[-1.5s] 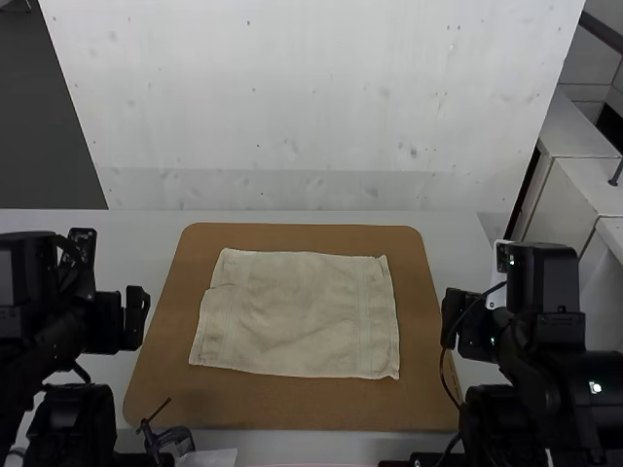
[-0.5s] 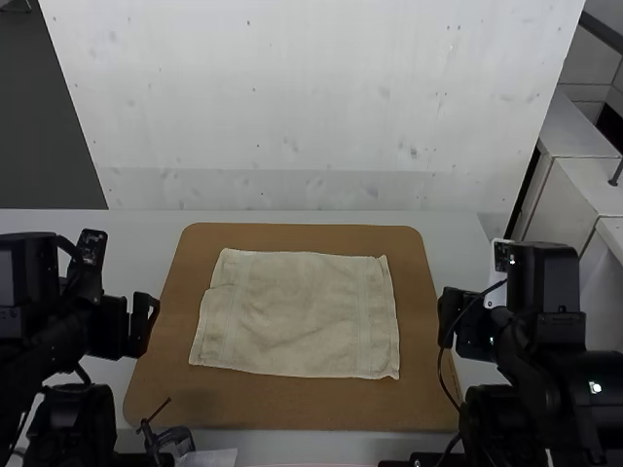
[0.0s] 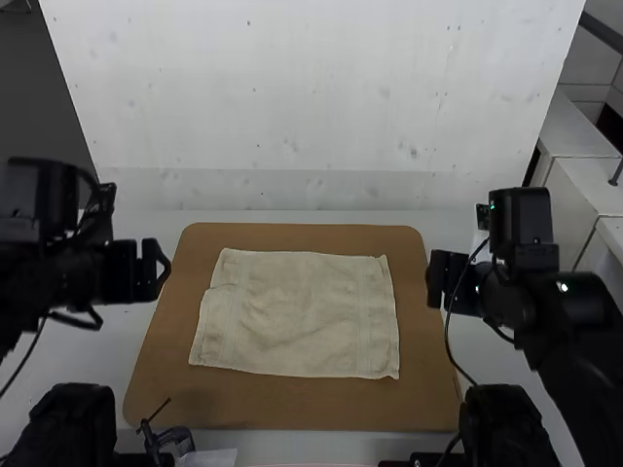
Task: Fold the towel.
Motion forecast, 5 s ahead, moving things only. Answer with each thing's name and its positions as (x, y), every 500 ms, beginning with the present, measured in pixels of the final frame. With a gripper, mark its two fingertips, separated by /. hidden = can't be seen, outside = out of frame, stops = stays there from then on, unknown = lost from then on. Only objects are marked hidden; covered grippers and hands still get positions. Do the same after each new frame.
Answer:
beige towel: (298, 314) (298, 314) (298, 314) (298, 314) (298, 315) (298, 315) (298, 309) (298, 292) (299, 294) (299, 312) (299, 314)
left gripper: (168, 266)/(121, 262) (180, 258)/(140, 255) (192, 251)/(160, 247) (203, 250)/(179, 246) (214, 256)/(198, 254) (225, 263)/(216, 262) (228, 259)/(224, 259) (219, 240)/(215, 240) (212, 260)/(207, 260) (207, 306)/(202, 306) (211, 306)/(198, 306)
right gripper: (428, 272)/(461, 277) (406, 271)/(438, 275) (383, 270)/(414, 273) (370, 270)/(397, 271) (372, 270)/(390, 271) (373, 270)/(382, 271) (375, 266)/(379, 266) (377, 253)/(382, 253) (383, 265)/(387, 265) (389, 297)/(394, 297) (383, 303)/(397, 303)

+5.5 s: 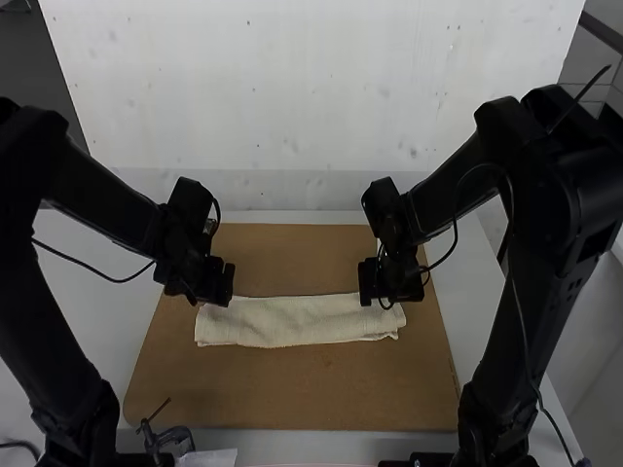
beige towel: (300, 319) (300, 319) (292, 319) (354, 316) (359, 314) (338, 313) (333, 311) (329, 311) stops
left gripper: (226, 306)/(195, 304) (216, 265)/(187, 263) (211, 269)/(183, 267) (207, 269)/(180, 267) (205, 269)/(178, 267) (204, 269)/(177, 267) (204, 270)/(177, 268) (204, 272)/(177, 270) (204, 273)/(177, 271) (194, 262)/(164, 260) (174, 246)/(140, 248)
right gripper: (366, 306)/(400, 305) (370, 307)/(408, 313) (378, 317)/(385, 318) (441, 307)/(447, 309) (394, 295)/(401, 295) (314, 297)/(328, 295) (308, 257)/(319, 257) (297, 276)/(306, 276) (286, 293)/(302, 291) (332, 237)/(374, 236) (415, 225)/(451, 230)

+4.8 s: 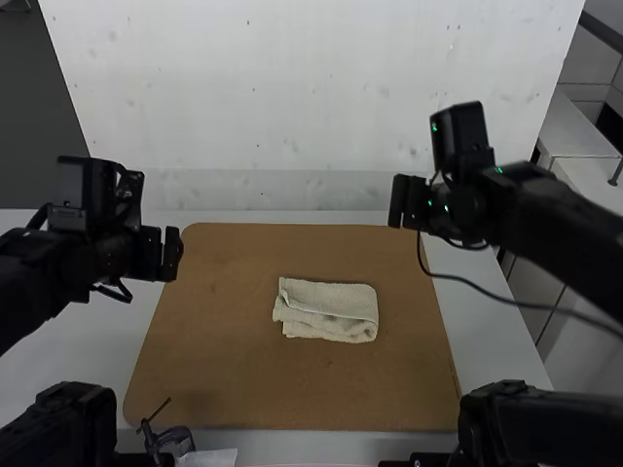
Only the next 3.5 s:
left gripper: (180, 251)/(148, 251) (165, 239)/(128, 244) (159, 230)/(120, 238) (146, 239)/(109, 248) (137, 271)/(100, 278) (144, 291)/(107, 293) stops
right gripper: (392, 214)/(430, 219) (450, 240)/(481, 246) (462, 238)/(493, 246) (458, 254)/(489, 260) (457, 272)/(488, 277) (457, 319)/(488, 322) (453, 310)/(485, 314) (450, 301)/(482, 306)

